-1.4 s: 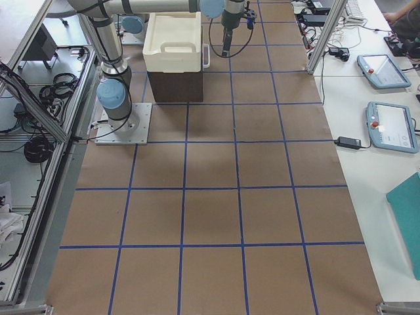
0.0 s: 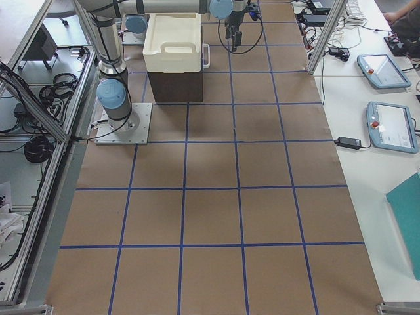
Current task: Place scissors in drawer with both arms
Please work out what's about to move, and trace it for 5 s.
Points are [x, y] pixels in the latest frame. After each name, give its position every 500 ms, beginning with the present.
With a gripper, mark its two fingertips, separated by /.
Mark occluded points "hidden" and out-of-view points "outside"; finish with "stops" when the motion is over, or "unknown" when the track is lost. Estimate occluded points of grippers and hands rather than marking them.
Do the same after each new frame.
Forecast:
robot's left gripper: outside outside outside [226, 1]/[214, 1] [222, 5]/[210, 3] [218, 11]/[206, 9] [216, 11]/[205, 9] stops
robot's right gripper: [228, 39]/[233, 51] [223, 42]/[232, 53] [219, 45]/[229, 56] [217, 46]/[230, 55] [210, 50]/[225, 57] [209, 53]/[225, 57] [211, 52]/[226, 55] [206, 52]/[221, 58] [206, 54]/[220, 60] [205, 56]/[219, 62] [207, 58]/[221, 63]

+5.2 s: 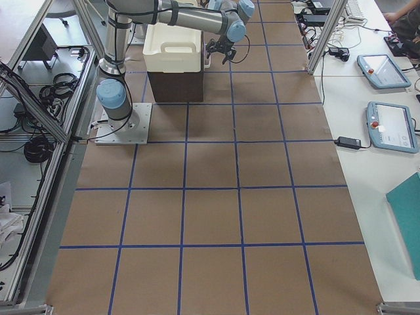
wooden drawer with white handle: [185, 59] [192, 59] [199, 59] [204, 60] [208, 60] [212, 60] [216, 61] [219, 61] [221, 62] stops
robot's left gripper: [215, 14]/[205, 12] [213, 13]/[207, 12] [214, 11]/[209, 11] [218, 1]/[214, 0] outside outside outside outside outside [234, 4]/[229, 4] [234, 8]/[228, 8]
robot's right gripper: [208, 59]/[223, 64] [213, 60]/[227, 64] [221, 62]/[236, 65] [226, 61]/[241, 64] [231, 61]/[246, 63] [236, 62]/[251, 64] [239, 62]/[254, 64] [243, 63]/[258, 64] [247, 64]/[262, 64] [249, 64]/[265, 64] [250, 58]/[266, 58]

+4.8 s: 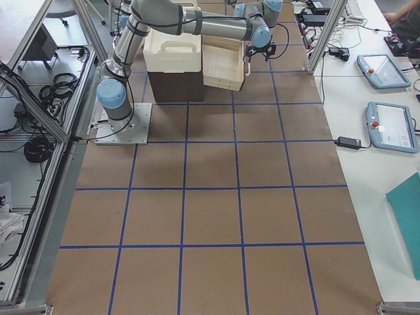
orange-handled scissors: [226, 7] [225, 13] [225, 20] [224, 28] [222, 39] [219, 49] [217, 56] [215, 62] stops
robot's left gripper: [234, 6]/[228, 6] [232, 11]/[226, 11] [229, 19]/[223, 19] [224, 35]/[218, 34] [223, 46]/[217, 45] [221, 52]/[215, 51] [216, 58]/[210, 57] [215, 60]/[209, 58] [216, 60]/[206, 58] [218, 56]/[207, 54] [227, 39]/[216, 38]
robot's right gripper: [249, 61]/[265, 61] [250, 53]/[267, 53] [239, 49]/[258, 54] [232, 48]/[249, 58] [234, 44]/[245, 57] [235, 44]/[246, 58] [237, 44]/[245, 58] [237, 45]/[246, 59] [237, 45]/[246, 59] [238, 44]/[246, 57] [236, 41]/[243, 53]

